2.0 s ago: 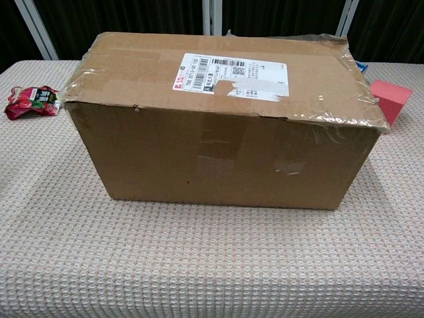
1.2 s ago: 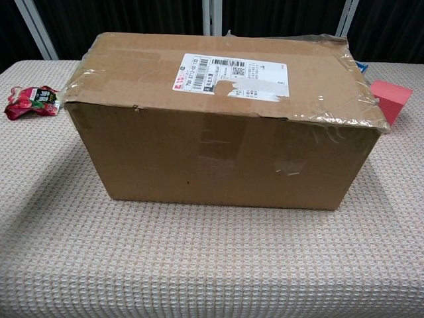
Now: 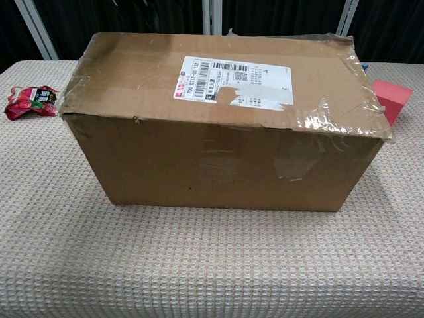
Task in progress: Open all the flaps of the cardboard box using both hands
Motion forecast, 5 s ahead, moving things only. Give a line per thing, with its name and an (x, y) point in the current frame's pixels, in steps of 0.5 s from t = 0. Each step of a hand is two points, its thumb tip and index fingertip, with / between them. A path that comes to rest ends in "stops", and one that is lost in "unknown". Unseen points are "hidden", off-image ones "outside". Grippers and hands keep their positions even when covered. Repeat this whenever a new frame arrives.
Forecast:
brown cardboard box: (224, 121) (225, 124) (225, 124) (225, 127) (224, 131) (224, 133) (224, 133) (224, 133) (224, 123) stops
right robot hand: outside outside outside outside outside (399, 52)/(411, 0) (341, 81)/(323, 0) (294, 113)/(238, 16) (280, 39)/(244, 1) outside outside

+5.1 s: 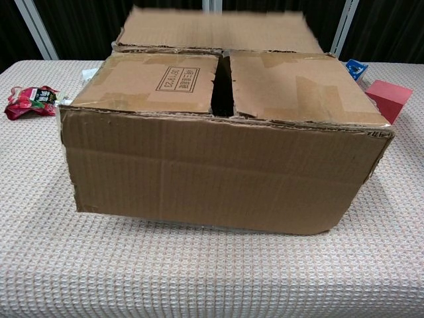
brown cardboard box: (224, 123) (224, 133) (224, 133) (224, 133) (224, 133) (224, 133) (225, 132) (229, 131) (236, 129) (238, 129) (236, 131)
right robot hand: outside outside outside (249, 49)/(214, 69) (247, 70)/(216, 90) (253, 83)/(223, 105) (272, 66)/(236, 83) (310, 8)/(277, 30) outside outside outside

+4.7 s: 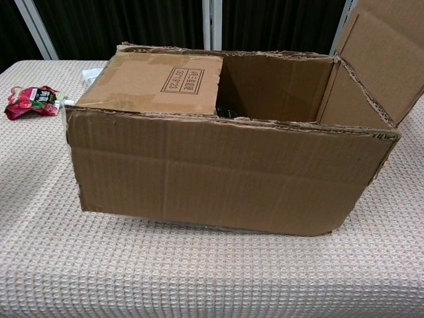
brown cardboard box: (238, 129) (234, 133) (233, 133) (233, 133) (233, 133) (232, 132) (227, 131) (223, 130) (218, 127) (214, 124) (212, 124)
left robot hand: outside outside outside (201, 79)/(311, 42) (203, 77)/(270, 77) (202, 74)/(234, 103) (191, 60)/(220, 89) (174, 7)/(205, 26) outside outside outside

